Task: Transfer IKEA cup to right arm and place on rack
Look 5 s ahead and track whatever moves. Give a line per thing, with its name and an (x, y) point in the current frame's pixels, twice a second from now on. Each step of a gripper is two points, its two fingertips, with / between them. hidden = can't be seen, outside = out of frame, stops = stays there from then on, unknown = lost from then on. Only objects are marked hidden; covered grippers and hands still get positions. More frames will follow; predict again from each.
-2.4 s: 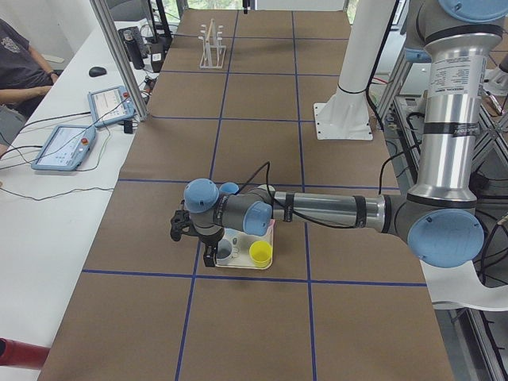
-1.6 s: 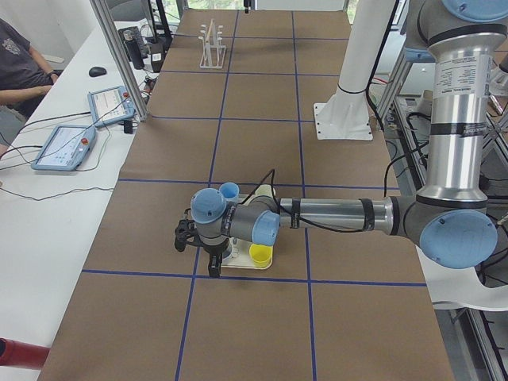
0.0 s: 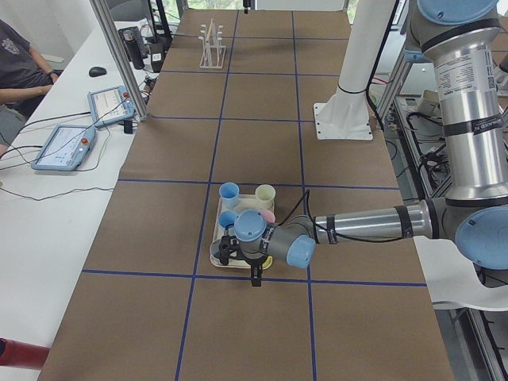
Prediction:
yellow cup: (260, 254) hidden hidden hidden hidden hidden hidden hidden (230, 83) (234, 78) (240, 71)
robot's left gripper: (258, 280)/(259, 255) (261, 279)/(262, 260) (260, 261)/(260, 260) (248, 259)/(248, 257) (226, 218)/(226, 217) (211, 163)/(210, 162) (221, 127)/(221, 126) (226, 110)/(226, 109) (231, 99)/(231, 98) (238, 82)/(237, 81) (244, 77)/(244, 77)
robot's right gripper: (247, 15)/(249, 9) (247, 15)/(249, 9) (246, 16)/(247, 10) (245, 18)/(246, 12) (242, 26)/(243, 22) (239, 41)/(241, 39) (243, 52)/(244, 51) (247, 58)/(247, 59) (245, 61)/(246, 65) (244, 56)/(245, 64) (246, 49)/(247, 62)

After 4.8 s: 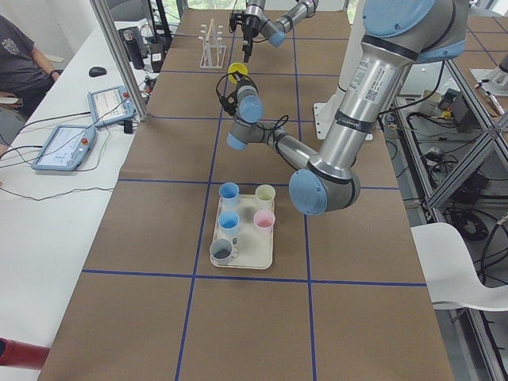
yellow cup: (237, 73) (244, 67) (251, 62) (257, 58) (258, 58) (259, 57) (260, 57) (259, 54) (245, 53) (233, 49) (228, 40)
robot's left gripper: (242, 79)/(242, 78) (249, 74)/(249, 73) (258, 65)/(257, 65) (263, 62)/(263, 62) (264, 61)/(263, 61) (266, 62)/(265, 61) (268, 63)/(264, 59) (273, 72)/(259, 60) (253, 82)/(239, 69) (225, 99)/(215, 78) (205, 116)/(198, 91)
robot's right gripper: (244, 52)/(246, 63) (249, 47)/(250, 62) (252, 46)/(253, 62) (254, 46)/(254, 62) (256, 46)/(256, 62) (255, 47)/(255, 61) (255, 47)/(255, 60) (254, 44)/(254, 57) (247, 41)/(247, 54) (227, 42)/(228, 51) (216, 31)/(217, 35)

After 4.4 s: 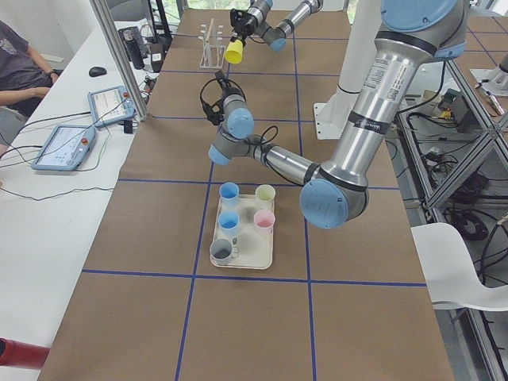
yellow cup: (234, 52) (229, 43) (224, 33) (221, 29) (223, 29) (225, 29) (224, 31) (223, 34) (222, 38) (221, 41) (220, 44)
robot's left gripper: (232, 94)/(221, 75) (208, 112)/(200, 88) (201, 121)/(193, 97) (200, 123)/(192, 99) (200, 123)/(192, 99) (200, 123)/(192, 99) (200, 123)/(192, 99) (201, 123)/(193, 99) (201, 122)/(194, 98) (202, 122)/(194, 98) (207, 134)/(201, 110)
robot's right gripper: (231, 43)/(232, 53) (218, 34)/(218, 39) (215, 26)/(216, 27) (222, 24)/(222, 22) (225, 28)/(224, 23) (223, 29)/(222, 24) (221, 30)/(220, 25) (220, 33)/(219, 27) (221, 38)/(221, 32) stops

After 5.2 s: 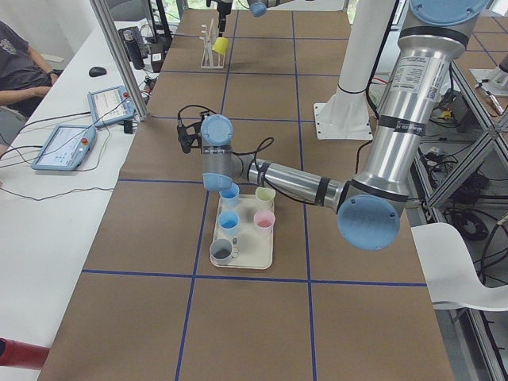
robot's left gripper: (210, 149)/(205, 125) (212, 189)/(210, 164) (213, 220)/(214, 195) (233, 234)/(235, 210) (254, 236)/(256, 213) (261, 239)/(263, 218) (263, 234)/(263, 226) (264, 221)/(264, 221) (257, 206)/(257, 205) (236, 156)/(236, 155) (236, 99)/(236, 99)
robot's right gripper: (221, 38)/(220, 30) (221, 38)/(220, 30) (221, 38)/(220, 30) (221, 38)/(220, 30) (221, 38)/(221, 31) (221, 39)/(221, 31) (221, 39)/(221, 31) (221, 39)/(220, 31) (221, 41)/(221, 34) (217, 43)/(219, 40) (223, 42)/(226, 46)

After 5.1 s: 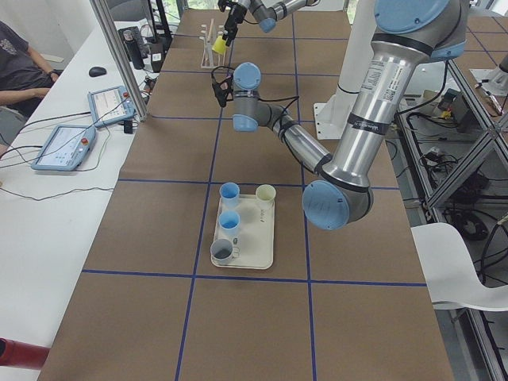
robot's left gripper: (238, 93)/(238, 93) (249, 70)/(249, 69) (251, 57)/(251, 57) (253, 54)/(253, 54) (258, 53)/(257, 52) (258, 52)/(258, 51) (258, 51)/(258, 51) (259, 51)/(258, 51) (258, 52)/(256, 50) (261, 56)/(253, 47) (255, 63)/(247, 52)
robot's right gripper: (224, 41)/(227, 47) (230, 35)/(233, 46) (240, 31)/(241, 47) (244, 31)/(244, 48) (243, 32)/(243, 50) (244, 33)/(244, 51) (245, 33)/(245, 51) (246, 34)/(246, 51) (246, 36)/(246, 50) stops

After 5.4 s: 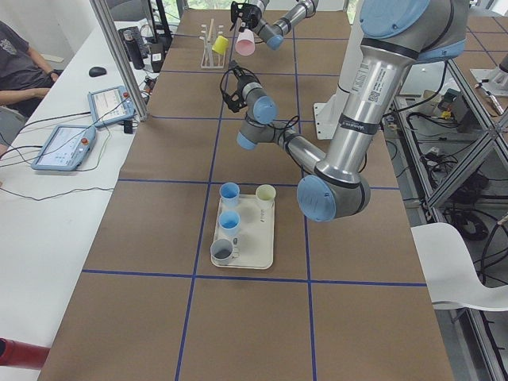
pink cup: (245, 43) (237, 45) (228, 30) (223, 15) (225, 13) (224, 16) (223, 21) (222, 24) (220, 27) (220, 31) (221, 35)
robot's left gripper: (241, 76)/(233, 63) (221, 102)/(212, 80) (203, 123)/(197, 99) (200, 130)/(194, 106) stops
robot's right gripper: (241, 33)/(241, 45) (236, 40)/(234, 48) (223, 24)/(222, 28) (222, 6)/(222, 8) (221, 8)/(223, 7) (222, 17)/(223, 15) (219, 19)/(221, 16) (219, 23)/(220, 19) (216, 25)/(218, 21) (216, 28)/(218, 24) (216, 30)/(217, 24)

